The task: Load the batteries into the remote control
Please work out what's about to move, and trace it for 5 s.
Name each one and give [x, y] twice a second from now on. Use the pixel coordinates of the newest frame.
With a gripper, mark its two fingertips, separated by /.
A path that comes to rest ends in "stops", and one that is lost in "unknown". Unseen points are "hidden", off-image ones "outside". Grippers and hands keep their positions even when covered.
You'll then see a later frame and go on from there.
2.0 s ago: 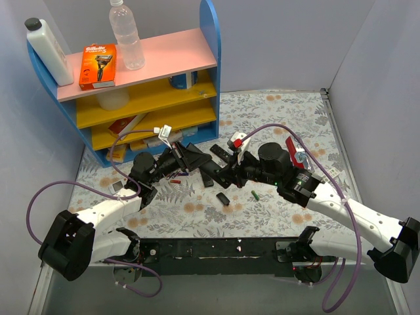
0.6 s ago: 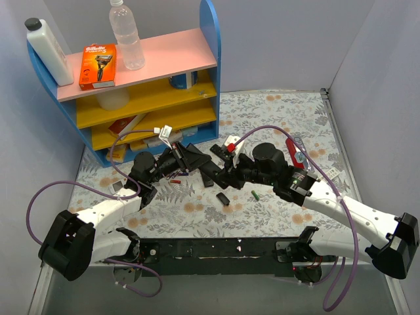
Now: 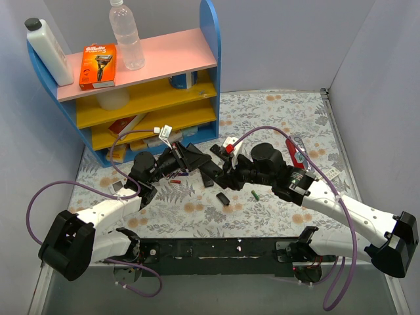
robot's right gripper: [215, 179]/[217, 176] [214, 180]/[218, 173] [214, 180]/[219, 171] [215, 176]/[221, 165] [223, 175]/[224, 164] [221, 179]/[220, 172] [219, 179]/[219, 176] [219, 180]/[218, 177] [219, 182]/[219, 179] stops

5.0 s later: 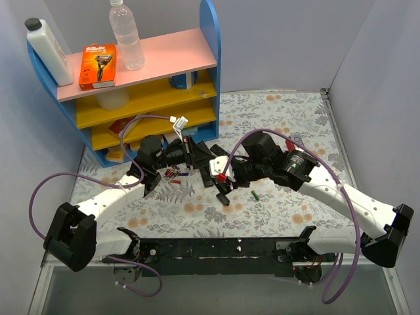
black remote control: [213, 168] [212, 169] [211, 171] [209, 171] [207, 171] [204, 171] [202, 157] [201, 163] [200, 165] [200, 168] [195, 177]
green battery: hidden hidden hidden hidden hidden hidden hidden hidden [213, 179] [212, 180] [207, 190]
robot's left gripper: [218, 158]/[219, 158] [218, 160]/[219, 160] [217, 161]/[218, 162] [214, 164]/[216, 164] [212, 167]/[213, 167] [207, 164]/[209, 164] [203, 144]/[204, 144] [201, 151]/[202, 151] [201, 155]/[203, 155] [201, 157]/[203, 157] [195, 168]/[196, 168]
robot's right gripper: [219, 184]/[219, 182] [218, 186]/[217, 184] [217, 188]/[217, 186] [215, 192]/[214, 190] [212, 194]/[212, 192] [207, 193]/[207, 193] [211, 211]/[211, 211] [209, 194]/[212, 179] [221, 176]/[230, 164] [222, 172]/[232, 163] [252, 195]/[262, 191]

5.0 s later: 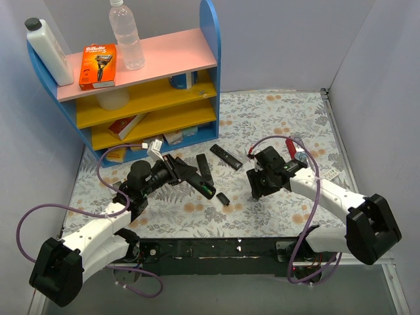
black remote control: [194, 178] [195, 178] [195, 179] [196, 179] [198, 178] [199, 178] [200, 178] [200, 177] [201, 179] stops
green battery: [207, 190] [207, 190] [208, 190] [209, 190] [211, 190] [212, 190] [213, 190] [213, 189] [214, 190] stops
robot's left gripper: [195, 168]/[196, 168] [194, 168]/[196, 167] [195, 168]/[197, 167] [197, 170]/[198, 169] [199, 168]/[200, 167] [199, 168]/[200, 168] [201, 168]/[202, 167] [201, 168]/[202, 167] [200, 169]/[201, 167] [200, 171]/[201, 170] [204, 170]/[204, 168]
robot's right gripper: [253, 196]/[262, 193] [256, 199]/[261, 197] [256, 198]/[257, 198] [244, 186]/[244, 186] [219, 187]/[219, 187] [222, 193]/[222, 193] [221, 191]/[221, 191] [219, 190]/[221, 188] [218, 190]/[222, 185] [217, 178]/[224, 170] [227, 191]/[228, 185]

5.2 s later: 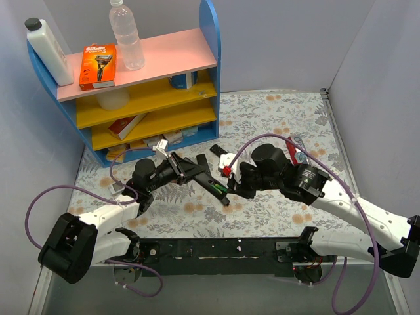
black remote control: [205, 179] [206, 178] [206, 177] [206, 177] [207, 177] [207, 177] [207, 177] [207, 177] [207, 177] [198, 181] [187, 185]
green battery: [217, 190] [218, 189] [218, 189] [218, 189] [219, 189] [219, 189] [219, 190] [219, 190] [219, 190] [211, 193] [202, 197]
green battery: [221, 188] [220, 187] [220, 187] [220, 186] [220, 186] [220, 187] [220, 187] [220, 187] [220, 188] [212, 191] [203, 195]
robot's left gripper: [205, 169]/[205, 167] [206, 169]/[206, 167] [207, 168]/[208, 166] [207, 168]/[208, 166] [207, 168]/[208, 166] [208, 168]/[208, 166] [208, 168]/[208, 166] [208, 167]/[209, 165] [208, 167]/[208, 166] [196, 171]/[198, 170] [185, 178]/[187, 177]
robot's right gripper: [226, 191]/[227, 186] [226, 192]/[226, 190] [225, 192]/[225, 190] [227, 192]/[227, 186] [226, 191]/[226, 189] [225, 191]/[225, 190] [224, 191]/[224, 190] [221, 187]/[221, 187] [215, 184]/[215, 184] [212, 185]/[215, 177] [224, 201]/[232, 192]

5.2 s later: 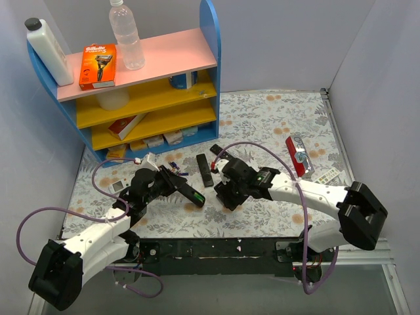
black remote control: [182, 186] [172, 183] [162, 180] [157, 180] [152, 180] [155, 178] [158, 177] [154, 179] [152, 180] [152, 180] [156, 180]
green battery: [198, 198] [189, 193] [181, 188] [176, 187] [171, 187] [174, 185] [177, 184] [173, 186] [171, 187] [171, 187] [174, 186]
green battery: [199, 196] [190, 191] [181, 186] [177, 185] [172, 184] [175, 182] [177, 182] [174, 183] [171, 184] [171, 184] [175, 184]
robot's left gripper: [183, 180]/[186, 179] [174, 180]/[176, 178] [158, 170]/[160, 168] [149, 172]/[151, 170] [149, 173]/[151, 171] [154, 170]/[156, 168] [156, 169]/[159, 167] [151, 171]/[154, 169] [149, 173]/[152, 171] [149, 173]/[152, 171] [152, 172]/[155, 170]
robot's right gripper: [225, 206]/[234, 197] [224, 213]/[234, 205] [198, 214]/[206, 206] [197, 194]/[203, 184] [201, 198]/[206, 189] [212, 202]/[218, 193] [214, 203]/[221, 193] [214, 207]/[218, 190] [215, 207]/[216, 191] [218, 207]/[218, 195] [217, 204]/[217, 198]

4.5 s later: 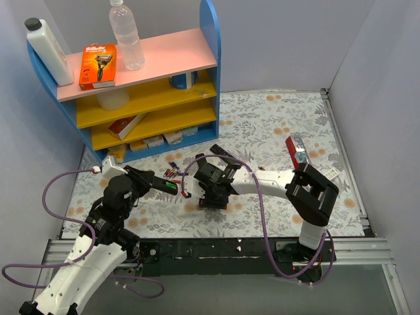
black remote control: [152, 180] [156, 180] [167, 175] [183, 168] [186, 164] [187, 164] [188, 164] stops
green battery: [171, 187] [174, 186] [184, 182] [199, 175] [201, 171] [203, 171] [203, 171] stops
green battery: [171, 184] [175, 184] [185, 179] [200, 173] [203, 169] [204, 169] stops
robot's left gripper: [149, 173]/[152, 171] [152, 172]/[155, 170] [163, 166]/[166, 164] [180, 157]/[181, 156] [182, 154]/[183, 152] [183, 154]/[184, 153] [184, 154]/[185, 152] [185, 155]/[186, 153] stops
robot's right gripper: [218, 207]/[218, 195] [217, 204]/[217, 198] [212, 186]/[213, 180] [201, 167]/[205, 161] [201, 168]/[205, 162] [203, 168]/[207, 162] [206, 170]/[209, 163] stops

